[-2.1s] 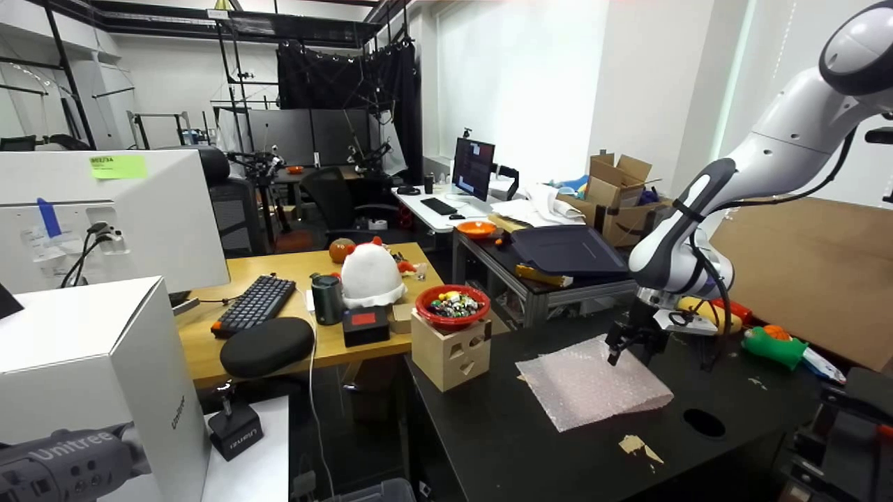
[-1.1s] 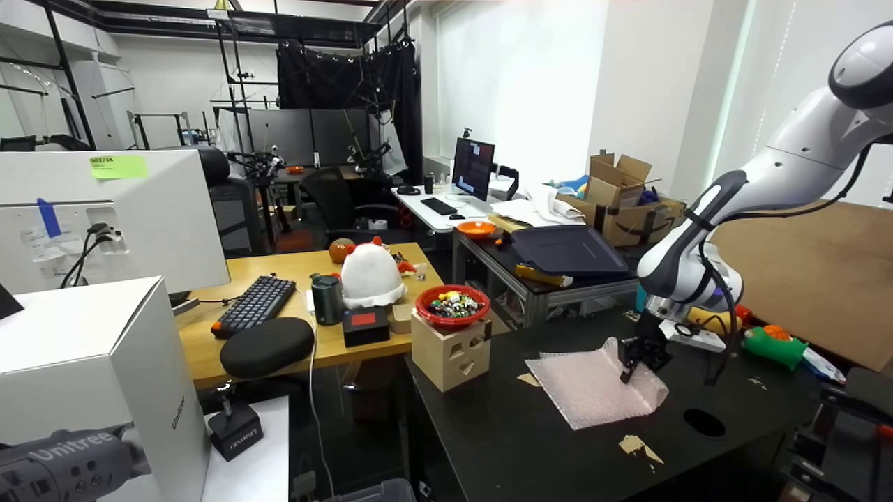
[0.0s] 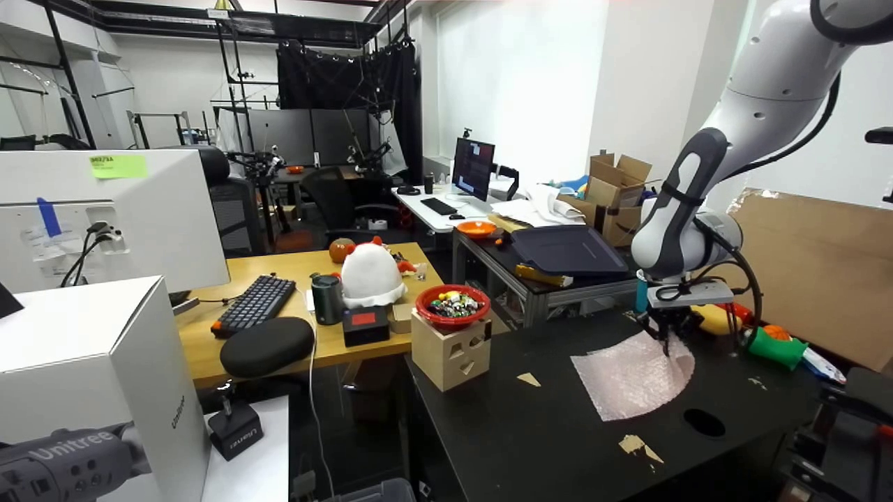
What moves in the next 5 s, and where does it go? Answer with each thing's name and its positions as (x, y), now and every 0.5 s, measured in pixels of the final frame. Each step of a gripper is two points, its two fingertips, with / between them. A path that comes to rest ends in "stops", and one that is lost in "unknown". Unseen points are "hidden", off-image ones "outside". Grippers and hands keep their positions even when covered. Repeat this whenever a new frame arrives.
pink bubble wrap sheet: (635, 376) (622, 379) (606, 386) (587, 396) (572, 402) (571, 393) (594, 381) (630, 378) (638, 370) (643, 365) (636, 367)
gripper: (671, 353)/(667, 353) (656, 347)/(652, 348) (636, 350)/(633, 352) (617, 366)/(614, 368) (604, 369)/(601, 371) (594, 369)/(591, 371) (634, 363)/(631, 364) (668, 355)/(665, 356) (675, 335)/(671, 336) (667, 324)/(664, 326) (651, 321)/(648, 324)

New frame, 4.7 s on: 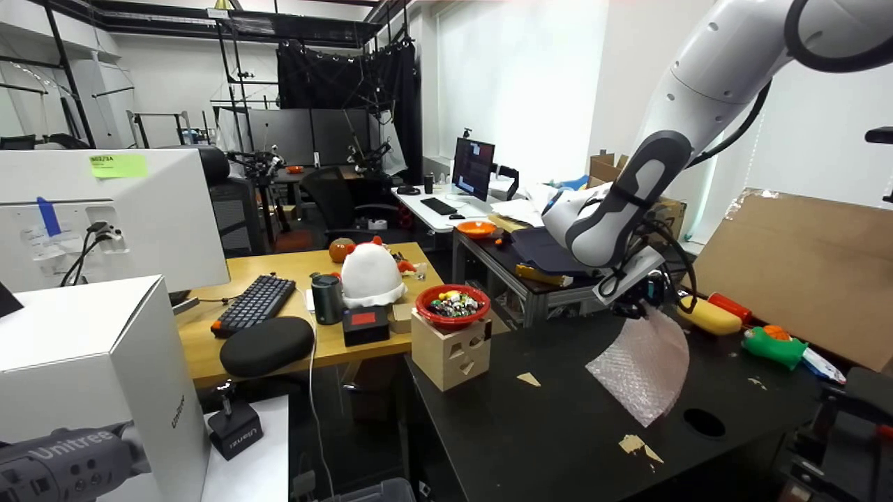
pink bubble wrap sheet: (642, 365) (630, 369) (614, 375) (599, 369) (591, 346) (579, 333) (584, 355) (589, 376) (587, 385) (596, 376) (603, 376)
gripper: (661, 321)/(658, 323) (641, 325)/(638, 327) (620, 335)/(618, 337) (609, 329)/(606, 331) (610, 306)/(606, 307) (596, 298)/(593, 298) (598, 318)/(595, 317) (637, 363)/(634, 362) (624, 371)/(618, 370) (649, 349)/(621, 350) (657, 315)/(618, 321)

